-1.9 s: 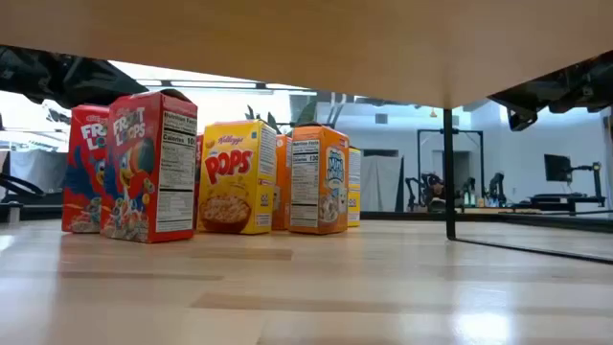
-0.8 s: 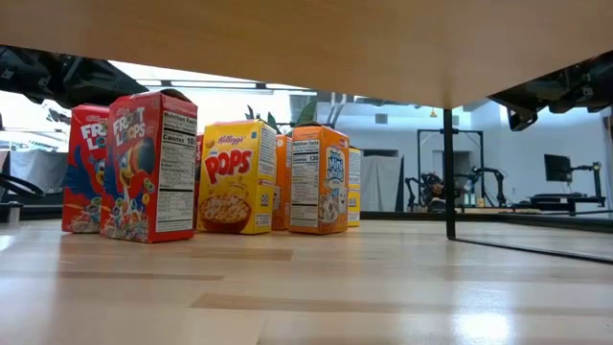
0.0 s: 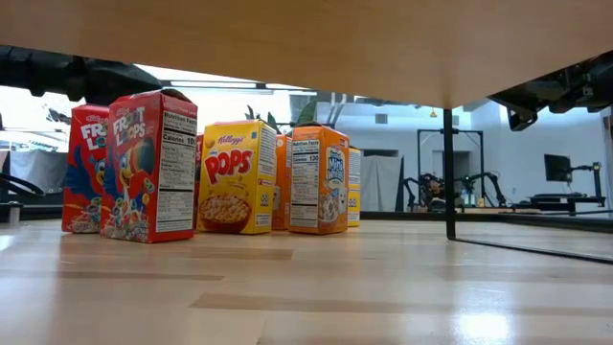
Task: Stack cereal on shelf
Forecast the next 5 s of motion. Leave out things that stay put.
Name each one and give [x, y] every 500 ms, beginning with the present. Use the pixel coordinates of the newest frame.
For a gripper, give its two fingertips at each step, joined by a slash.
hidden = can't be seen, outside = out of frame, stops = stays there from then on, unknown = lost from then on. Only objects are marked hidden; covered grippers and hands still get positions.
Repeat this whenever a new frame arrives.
left gripper: [170, 93]/[176, 95] [163, 95]/[169, 97] [169, 54]/[176, 57] [169, 24]/[183, 31] [162, 37]/[180, 46] [153, 74]/[173, 85] [144, 107]/[166, 119] [131, 120]/[162, 132] [132, 136]/[165, 145] [138, 138]/[162, 145] [153, 88]/[173, 97]
right gripper: [471, 87]/[467, 89] [469, 87]/[466, 89] [473, 78]/[469, 80] [472, 71]/[468, 72] [471, 77]/[468, 79] [473, 92]/[470, 94] [474, 103]/[472, 105] stops

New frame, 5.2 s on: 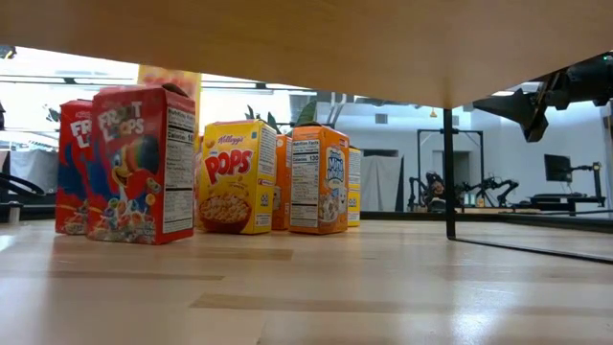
right gripper: [474, 103]/[472, 105] [474, 103]/[472, 105] [479, 99]/[475, 114] [482, 96]/[476, 120] [482, 96]/[476, 120] [482, 96]/[476, 120] [482, 91]/[476, 115] [481, 82]/[476, 108] [481, 74]/[476, 101] outside outside

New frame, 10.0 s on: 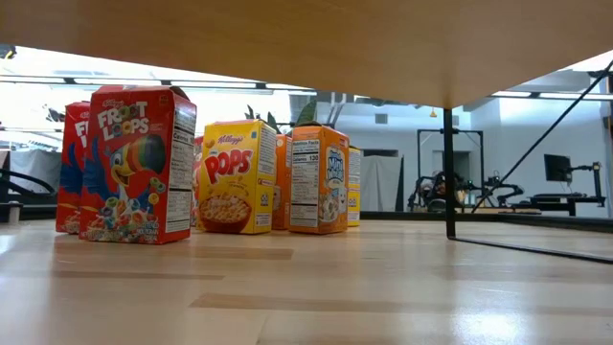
left gripper: outside outside [228, 56]/[254, 69] [238, 114]/[257, 123] [239, 114]/[257, 125] [239, 108]/[257, 121] [240, 114]/[258, 126] [241, 121]/[260, 131] [242, 126]/[261, 137] [244, 119]/[262, 130] [242, 120]/[263, 131]

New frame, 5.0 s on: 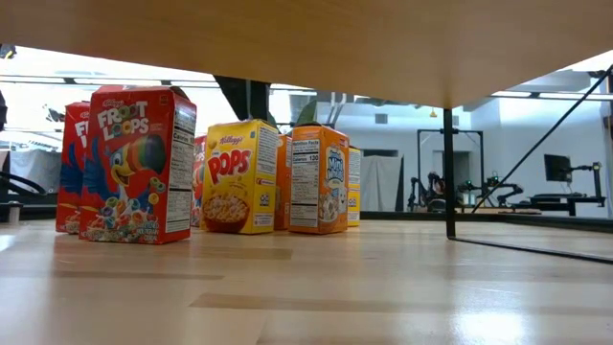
yellow Corn Pops box: [239, 177] [239, 177] [240, 176] [256, 154] [286, 55] hidden hidden hidden hidden hidden hidden
left gripper: [242, 120]/[263, 131] [228, 134]/[254, 145] [235, 136]/[251, 143] [254, 110]/[264, 119] [285, 12]/[292, 26] outside outside outside outside outside outside

